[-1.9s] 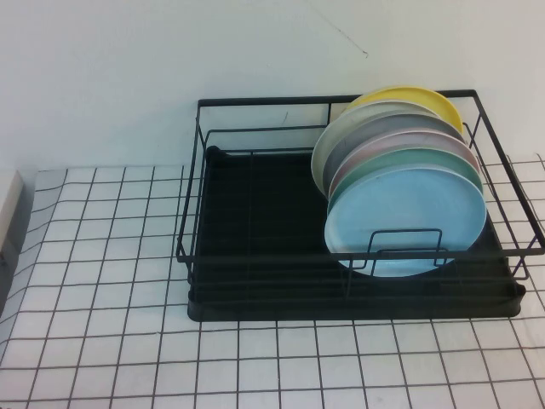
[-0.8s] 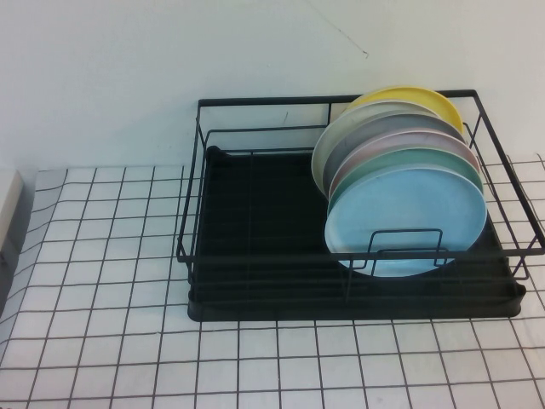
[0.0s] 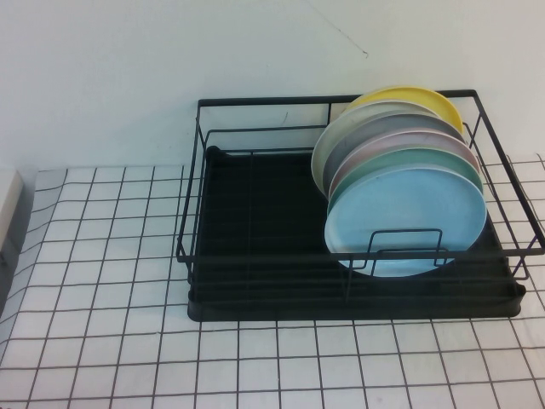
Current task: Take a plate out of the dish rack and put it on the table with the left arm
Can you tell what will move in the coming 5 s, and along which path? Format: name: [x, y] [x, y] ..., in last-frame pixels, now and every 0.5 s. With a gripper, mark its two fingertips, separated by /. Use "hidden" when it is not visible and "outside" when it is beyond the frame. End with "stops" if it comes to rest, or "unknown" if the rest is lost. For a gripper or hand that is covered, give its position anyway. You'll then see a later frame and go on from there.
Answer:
light blue plate: [405, 221] [405, 221] [405, 221] [405, 221] [405, 221] [405, 221] [405, 221] [408, 220] [403, 169] [386, 43] [385, 50]
robot's left gripper: outside outside outside outside [8, 232]/[8, 232] [265, 158]/[265, 158] [368, 172]/[383, 205] [360, 189]/[369, 210] [385, 144]/[387, 150] outside outside

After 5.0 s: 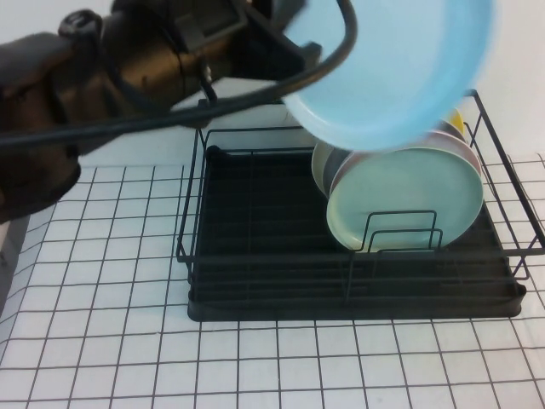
light blue plate: [385, 50] [440, 313] [410, 349] [384, 372] [385, 376] stops
robot's left gripper: outside [365, 251]/[370, 253] [320, 340]/[325, 340] [318, 351]/[323, 350] [307, 345]/[336, 342] [312, 331]/[322, 331] [306, 290]/[306, 290] [272, 234]/[273, 234] [219, 209]/[219, 209] [14, 282]/[14, 283] [6, 341]/[6, 342]

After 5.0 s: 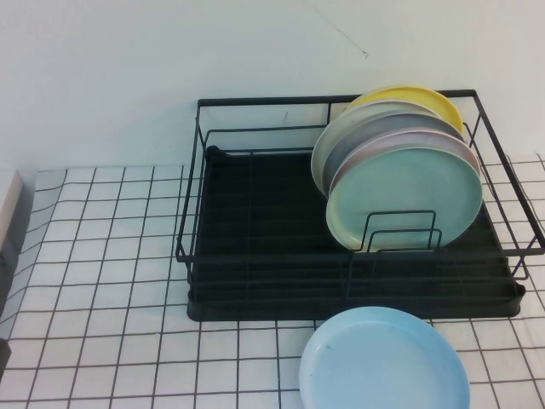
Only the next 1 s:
robot's left gripper: [6, 341]/[6, 342] outside outside

